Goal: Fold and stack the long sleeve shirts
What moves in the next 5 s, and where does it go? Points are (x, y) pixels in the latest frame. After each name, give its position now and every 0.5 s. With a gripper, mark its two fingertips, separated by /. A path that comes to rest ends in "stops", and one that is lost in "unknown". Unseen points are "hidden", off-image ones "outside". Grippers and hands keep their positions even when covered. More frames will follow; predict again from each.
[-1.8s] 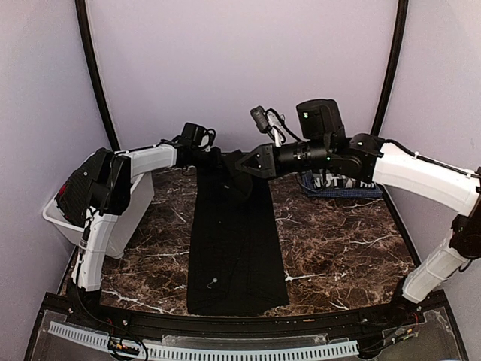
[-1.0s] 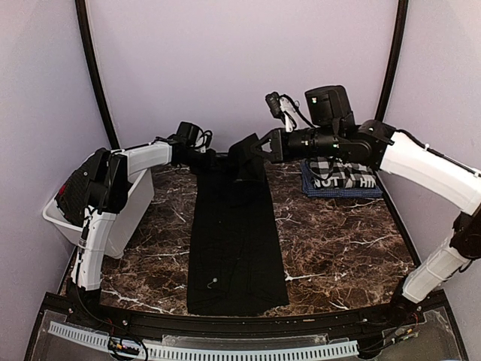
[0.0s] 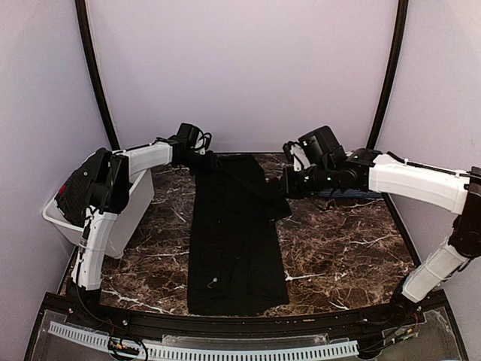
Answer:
left gripper: (221, 163)/(219, 167) (213, 179)/(211, 186) (220, 196)/(218, 203) (226, 197)/(225, 204) (223, 196)/(221, 203) (218, 204)/(217, 212) (209, 213)/(207, 222) (201, 207)/(200, 216) (214, 189)/(211, 197) (223, 198)/(220, 204) (219, 204)/(216, 209)
right gripper: (277, 185)/(277, 189) (251, 138)/(252, 141) (244, 121)/(244, 124) (241, 118)/(242, 121) (255, 145)/(256, 148) (269, 196)/(270, 199) (268, 234)/(271, 240) (264, 217)/(266, 225) (244, 173)/(246, 181) (242, 181)/(245, 189) (258, 212)/(261, 218)

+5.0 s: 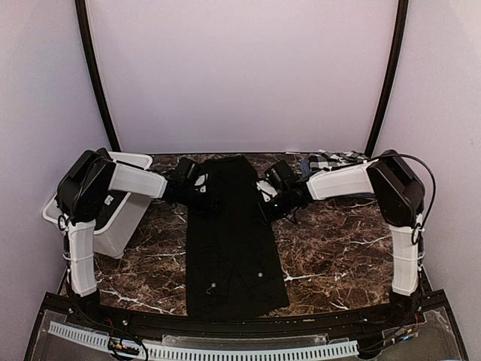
black long sleeve shirt: (233, 242) (228, 260) (225, 271) stops
left gripper: (219, 205)/(216, 209) (215, 214)/(212, 218) (210, 191)/(205, 197) (217, 177)/(211, 182) (223, 176)/(217, 180) (227, 174)/(223, 179) (230, 168)/(226, 173) (221, 173)/(216, 180) (209, 182)/(203, 190) (204, 185)/(198, 194) (205, 186)/(200, 195)
right gripper: (259, 215)/(262, 221) (257, 212)/(261, 220) (250, 192)/(256, 199) (252, 192)/(258, 199) (255, 194)/(261, 202) (258, 196)/(264, 203) (259, 196)/(265, 204) (259, 197)/(265, 205) stops

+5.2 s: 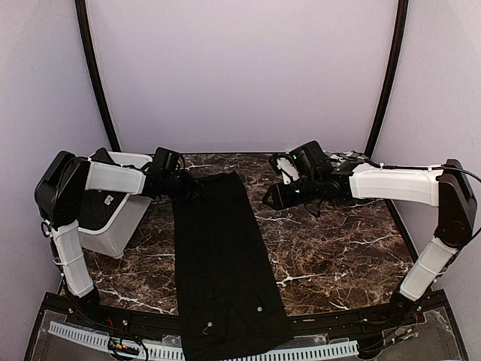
left gripper: (204, 187)/(200, 196) (205, 187)/(201, 194) (208, 179)/(203, 184) (213, 175)/(208, 181) (225, 171)/(219, 176) (224, 173)/(219, 177) (224, 174)/(219, 178) (222, 170)/(216, 174) (216, 164)/(209, 169) (203, 179)/(195, 186) (203, 184)/(197, 192)

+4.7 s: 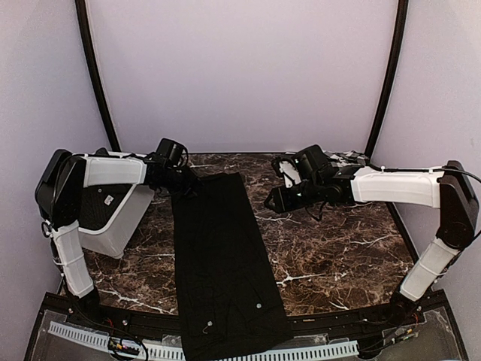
black long sleeve shirt: (224, 269) (224, 269) (224, 269) (223, 268) (223, 268) (223, 268) (223, 267) (225, 242) (225, 232) stops
left gripper: (201, 185)/(195, 193) (204, 184)/(198, 191) (206, 181)/(200, 188) (210, 178)/(204, 184) (212, 175)/(206, 180) (213, 185)/(207, 190) (216, 199)/(211, 203) (220, 173)/(216, 177) (226, 155)/(222, 159) (223, 194)/(218, 200) (215, 251)/(209, 257)
right gripper: (264, 202)/(270, 210) (265, 202)/(271, 210) (267, 202)/(273, 210) (268, 202)/(274, 210) (268, 203)/(274, 210) (268, 205)/(274, 213) (266, 206)/(272, 214) (264, 205)/(270, 212) (263, 206)/(269, 213) (270, 230)/(275, 239) (276, 264)/(280, 273)

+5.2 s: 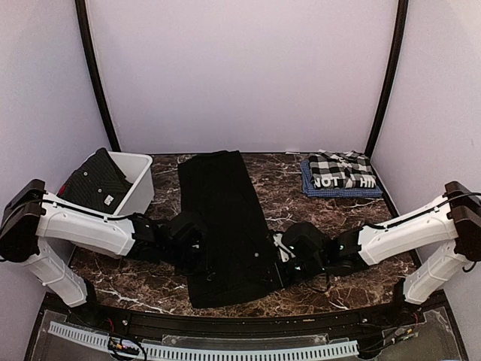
left gripper: (209, 268)/(203, 273) (193, 280)/(188, 286) (181, 263)/(179, 272) (176, 271)/(173, 281) (177, 274)/(174, 284) (178, 274)/(175, 284) (178, 275)/(175, 284) (178, 276)/(175, 285) (180, 278)/(177, 286) (182, 279)/(180, 283) (183, 262)/(181, 266)
right gripper: (271, 278)/(275, 287) (260, 298)/(264, 306) (271, 275)/(273, 287) (271, 262)/(274, 272) (269, 259)/(272, 268) (270, 259)/(272, 268) (270, 260)/(272, 268) (270, 261)/(271, 269) (268, 263)/(270, 269) (268, 262)/(269, 266) (266, 250)/(267, 253)

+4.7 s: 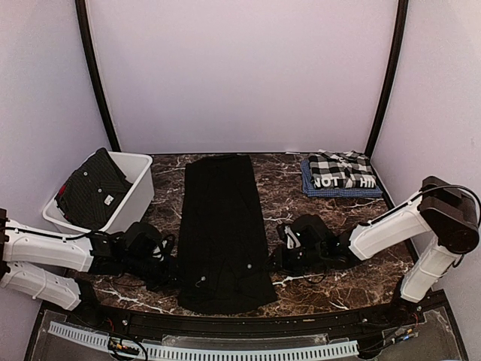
black long sleeve shirt: (223, 239) (223, 226) (223, 213) (221, 204) (221, 203) stops
left gripper: (183, 278)/(181, 281) (183, 254)/(181, 257) (183, 230)/(181, 233) (186, 216)/(184, 219) (188, 204)/(183, 213) (184, 201)/(180, 212) (184, 213)/(180, 223) (185, 227)/(181, 235) (186, 222)/(183, 226) (188, 213)/(186, 216) (191, 199)/(189, 203)
right gripper: (268, 261)/(269, 264) (265, 244)/(266, 247) (262, 227)/(263, 230) (257, 212)/(258, 215) (257, 203)/(260, 211) (261, 204)/(265, 213) (262, 215)/(266, 225) (263, 228)/(265, 237) (263, 229)/(265, 234) (257, 212)/(259, 216) (252, 188)/(254, 191)

